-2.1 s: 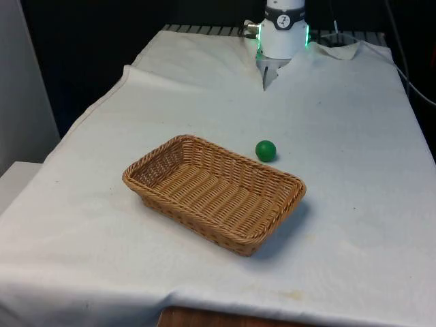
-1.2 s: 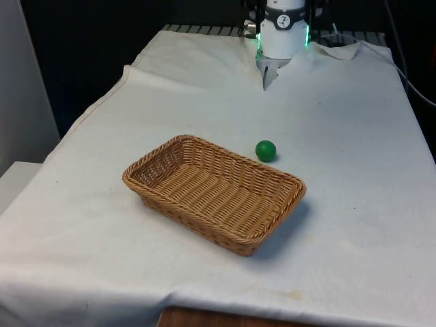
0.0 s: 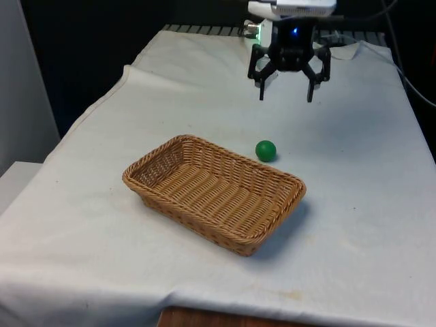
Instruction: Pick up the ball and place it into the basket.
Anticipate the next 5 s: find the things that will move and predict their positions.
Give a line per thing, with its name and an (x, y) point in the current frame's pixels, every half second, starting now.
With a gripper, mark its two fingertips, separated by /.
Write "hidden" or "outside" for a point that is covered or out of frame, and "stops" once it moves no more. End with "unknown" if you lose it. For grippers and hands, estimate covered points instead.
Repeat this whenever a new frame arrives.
green ball: (266, 151) (266, 151) (266, 151) (266, 151) (265, 151) (263, 151) (263, 144) (268, 127) (273, 108) (267, 89) (260, 84)
black robot gripper: (261, 99)/(309, 102) (256, 121)/(302, 125) (245, 137)/(290, 141) (239, 145)/(283, 149) (242, 149)/(283, 152) (246, 151)/(277, 154) (251, 146)/(276, 149) (255, 131)/(281, 132) (260, 112)/(287, 112) (252, 93)/(283, 93) (244, 90)/(275, 90)

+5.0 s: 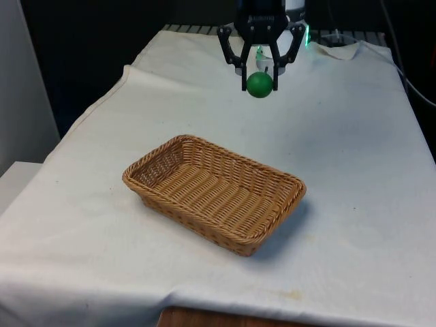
green ball: (260, 84) (255, 116) (248, 148) (242, 176) (237, 198) (235, 199) stops
black robot gripper: (244, 90)/(275, 90) (239, 120)/(270, 121) (233, 152)/(264, 154) (227, 179)/(257, 181) (222, 199)/(254, 202) (214, 194)/(261, 199) (209, 174)/(262, 178) (205, 144)/(261, 146) (208, 118)/(266, 118) (209, 105)/(269, 103) (203, 102)/(262, 102)

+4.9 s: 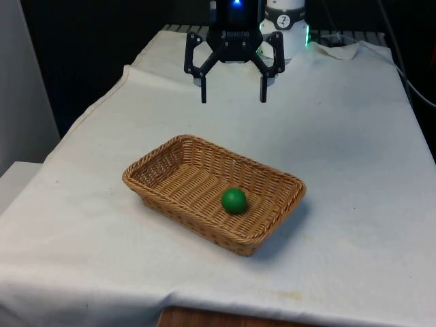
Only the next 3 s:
black robot gripper: (204, 102)/(263, 102) (198, 102)/(257, 103) (202, 93)/(258, 95) (203, 81)/(256, 85) (203, 70)/(254, 75) (204, 63)/(256, 67) (206, 58)/(258, 61)

